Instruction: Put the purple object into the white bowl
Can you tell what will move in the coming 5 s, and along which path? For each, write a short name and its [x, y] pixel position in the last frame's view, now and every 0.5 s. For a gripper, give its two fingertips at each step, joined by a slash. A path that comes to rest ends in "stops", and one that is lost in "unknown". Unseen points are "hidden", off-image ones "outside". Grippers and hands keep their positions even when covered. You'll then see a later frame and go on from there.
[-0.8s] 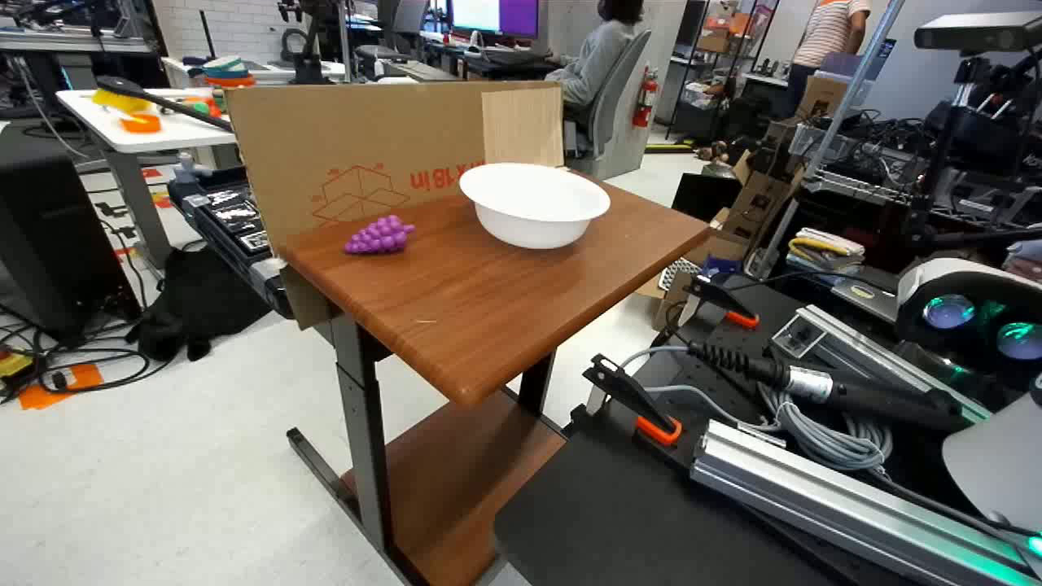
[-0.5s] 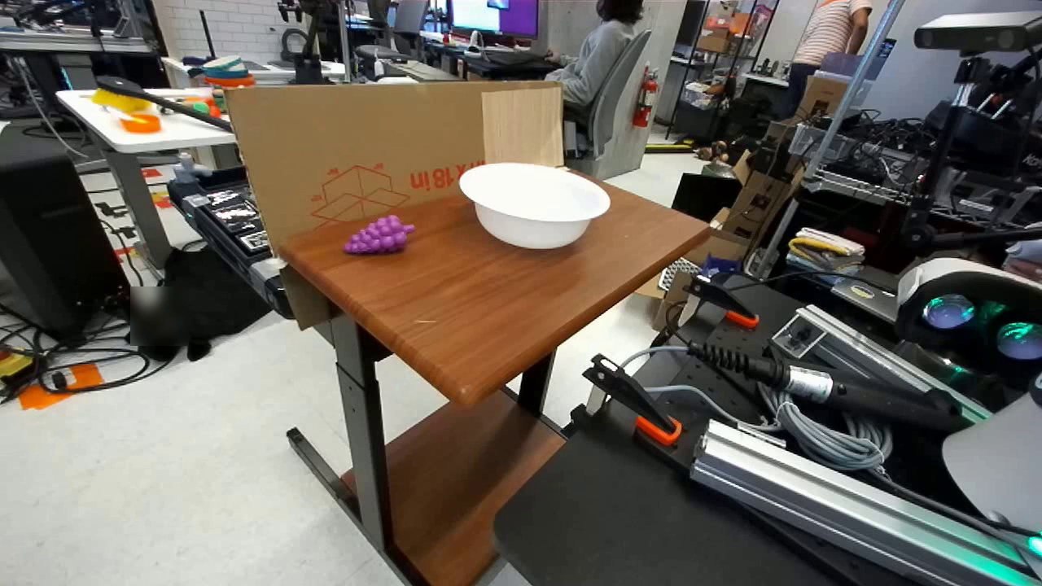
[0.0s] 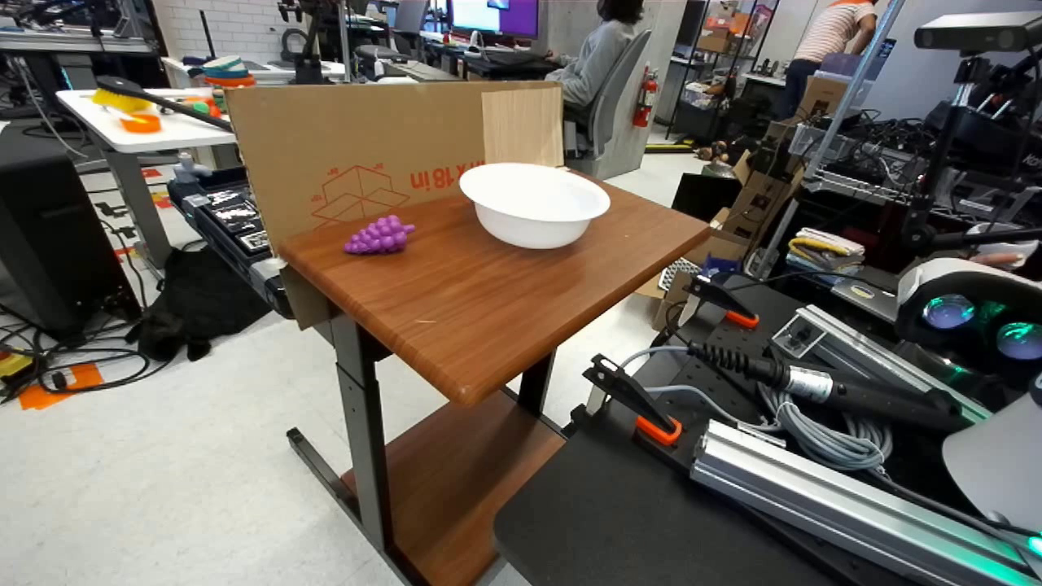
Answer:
gripper: outside outside outside [646, 23]/[651, 32] [579, 71]/[591, 70] [544, 76]/[553, 73] [474, 77]/[471, 86] [445, 137]/[436, 156] [422, 160]/[408, 187] [407, 178]/[392, 209] [421, 192]/[404, 222]

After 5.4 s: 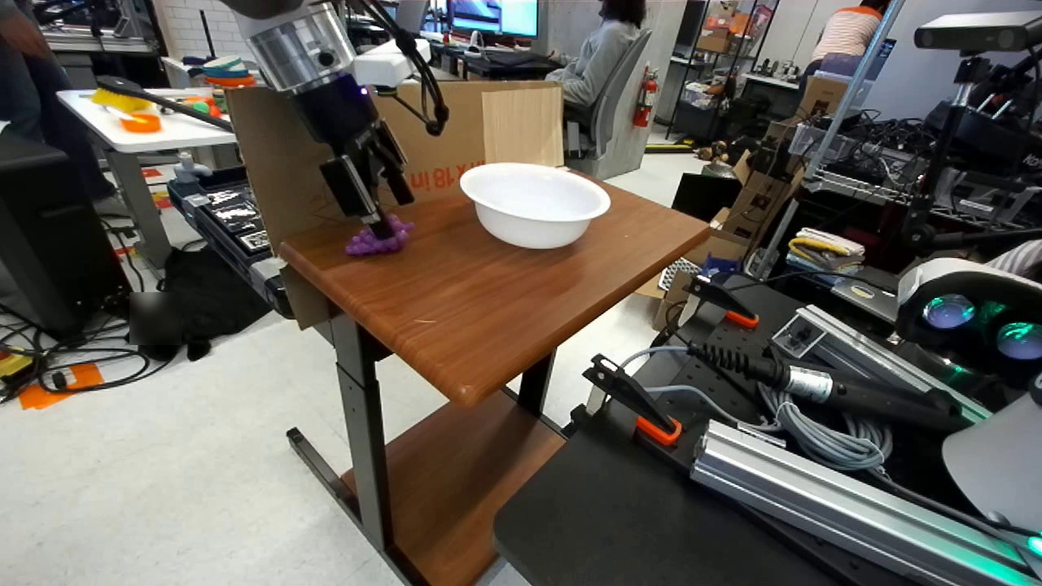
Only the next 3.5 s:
purple toy grape bunch: [379, 236] [381, 236] [400, 220] [380, 141] [388, 109] [443, 144] [482, 173] [516, 198]
gripper: [409, 201]/[391, 234] [406, 221]/[396, 241] [433, 211]/[423, 226] [411, 139]/[399, 150] [415, 68]/[400, 75] [486, 139]/[473, 144] [507, 171]/[494, 176] [544, 185]/[532, 189]

